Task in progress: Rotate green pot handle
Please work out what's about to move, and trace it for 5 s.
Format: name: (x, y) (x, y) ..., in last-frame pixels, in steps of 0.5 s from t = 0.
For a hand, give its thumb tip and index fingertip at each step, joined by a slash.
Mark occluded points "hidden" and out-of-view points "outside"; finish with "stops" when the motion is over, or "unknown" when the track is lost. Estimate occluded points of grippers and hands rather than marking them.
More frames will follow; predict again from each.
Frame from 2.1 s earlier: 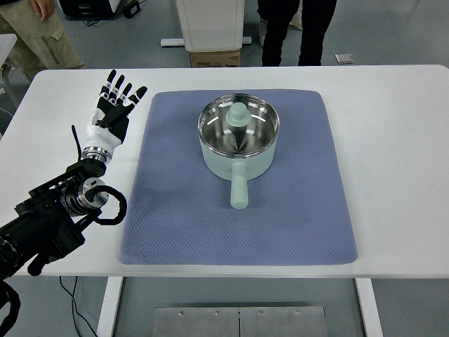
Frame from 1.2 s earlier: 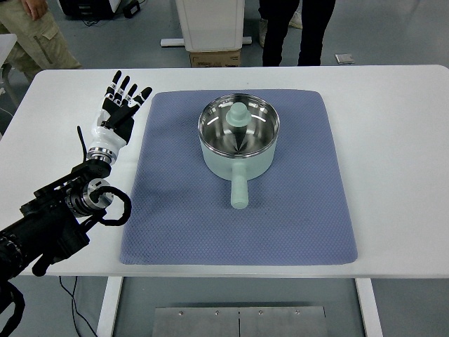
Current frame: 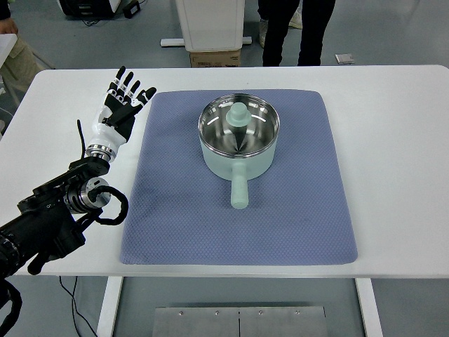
black and white robot hand: (154, 89)/(123, 67) (141, 84)/(110, 56) (135, 70)/(106, 35) (144, 62)/(116, 17) (165, 62)/(145, 1) (188, 75)/(177, 0) (208, 91)/(214, 2) (228, 123)/(259, 22) (236, 159)/(292, 68) (244, 189)/(315, 118) (250, 217)/(331, 165)

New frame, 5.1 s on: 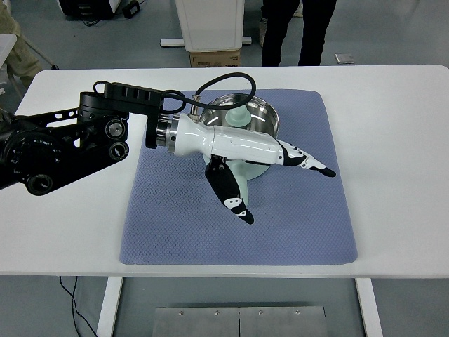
green pot with lid: (239, 143) (239, 143) (239, 143) (239, 143) (239, 143) (239, 143) (237, 143) (235, 142) (232, 142) (231, 141) (228, 140)
black and white robot hand: (252, 223)/(335, 175) (237, 233)/(317, 203) (224, 237)/(300, 215) (213, 238)/(286, 221) (206, 236)/(278, 223) (201, 232)/(273, 221) (186, 229)/(257, 219) (173, 224)/(243, 214) (163, 216)/(231, 206) (152, 209)/(221, 199) (138, 204)/(207, 194)

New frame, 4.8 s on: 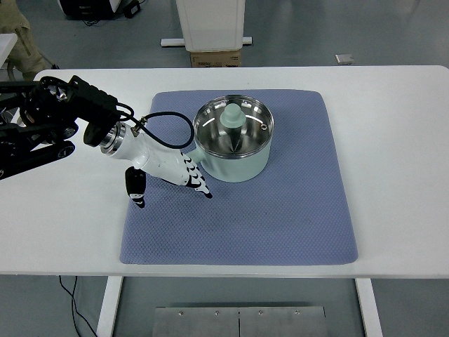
green pot with lid: (229, 140) (226, 139) (224, 138) (222, 137) stops
black and white robot hand: (142, 207)/(211, 197) (131, 199)/(199, 189) (121, 196)/(189, 187) (113, 188)/(179, 179) (107, 182)/(172, 171) (105, 181)/(170, 169) (121, 200)/(189, 192) (162, 220)/(232, 198) (208, 202)/(274, 151) (233, 140)/(264, 64) (218, 86)/(217, 17)

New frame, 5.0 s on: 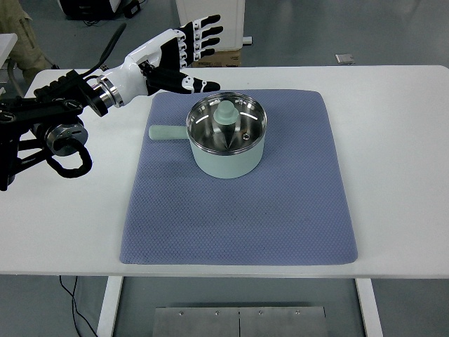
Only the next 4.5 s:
black and white robot hand: (219, 87)/(219, 17) (197, 72)/(181, 21) (170, 73)/(146, 37) (154, 72)/(128, 40) (146, 74)/(117, 46) (139, 77)/(109, 52) (149, 81)/(117, 56) (154, 81)/(122, 56) stops

